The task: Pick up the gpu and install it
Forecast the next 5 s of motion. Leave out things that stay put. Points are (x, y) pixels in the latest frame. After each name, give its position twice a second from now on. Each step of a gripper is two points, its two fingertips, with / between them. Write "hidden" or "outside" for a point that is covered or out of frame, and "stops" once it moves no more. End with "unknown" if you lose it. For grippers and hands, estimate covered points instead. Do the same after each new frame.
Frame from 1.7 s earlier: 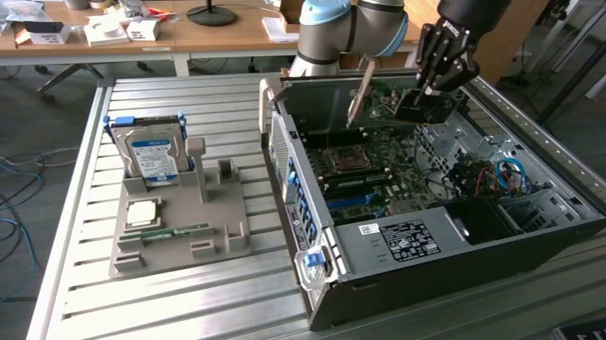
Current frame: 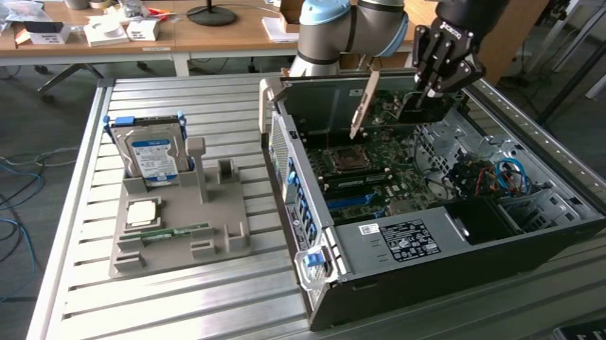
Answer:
graphics card with metal bracket: (404, 105) (404, 106) (404, 107) (402, 108) (402, 108) (403, 110) (403, 111) (403, 112) (402, 114) (401, 117) (399, 120)
gripper: (416, 99)/(422, 105) (420, 99)/(425, 105) (417, 99)/(422, 106) (414, 100)/(420, 107) (415, 101)/(420, 108) (415, 102)/(421, 109) (416, 103)/(422, 110) (416, 103)/(422, 110) (415, 106)/(421, 112) (414, 109)/(419, 116) (412, 113)/(417, 119)

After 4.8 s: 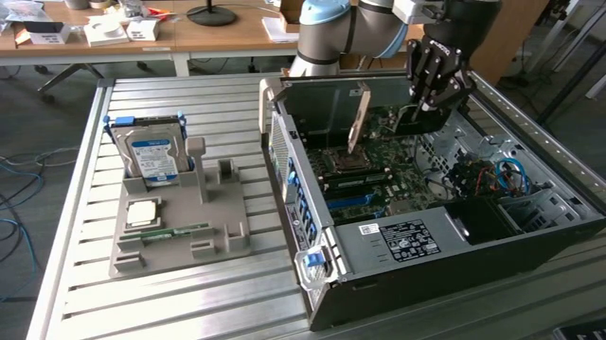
graphics card with metal bracket: (400, 119) (398, 123) (396, 125) (395, 127) (394, 128) (393, 130) (390, 132) (386, 135) stops
gripper: (412, 112)/(418, 118) (410, 115)/(416, 121) (408, 118)/(413, 125) (407, 119)/(412, 126) (406, 121)/(411, 128) (406, 121)/(411, 128) (403, 124)/(408, 130) (399, 127)/(404, 134) stops

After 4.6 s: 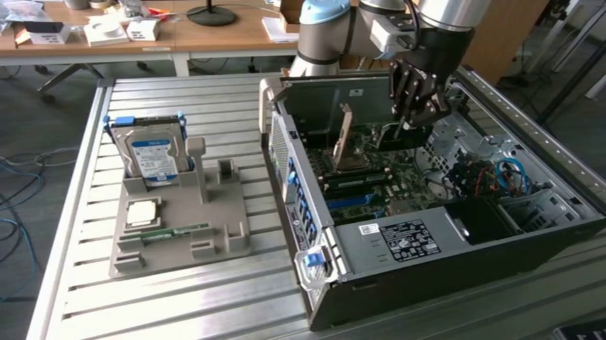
graphics card with metal bracket: (383, 137) (384, 139) (385, 142) (383, 144) (381, 146) (378, 148) (376, 151) (374, 155) (373, 156) (372, 158) (370, 161)
gripper: (395, 129)/(400, 136) (396, 131)/(401, 137) (399, 135)/(403, 142) (398, 135)/(403, 142) (395, 136)/(399, 143) (392, 139)/(397, 147) (390, 143)/(395, 150) (387, 147)/(392, 154) (386, 149)/(390, 156) (385, 150)/(390, 157) (384, 154)/(388, 161)

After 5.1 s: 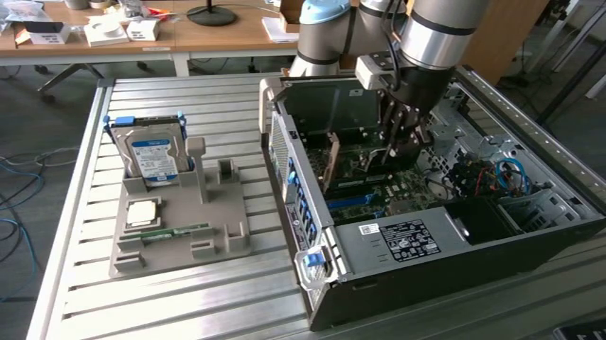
graphics card with metal bracket: (369, 161) (369, 164) (367, 164) (366, 166) (366, 167) (364, 169) (363, 170) (361, 171) stops
gripper: (383, 154)/(388, 162) (383, 156)/(387, 163) (381, 157)/(385, 164) (380, 159)/(384, 166) (380, 161)/(384, 168) (376, 162)/(380, 169) (375, 163)/(379, 170) stops

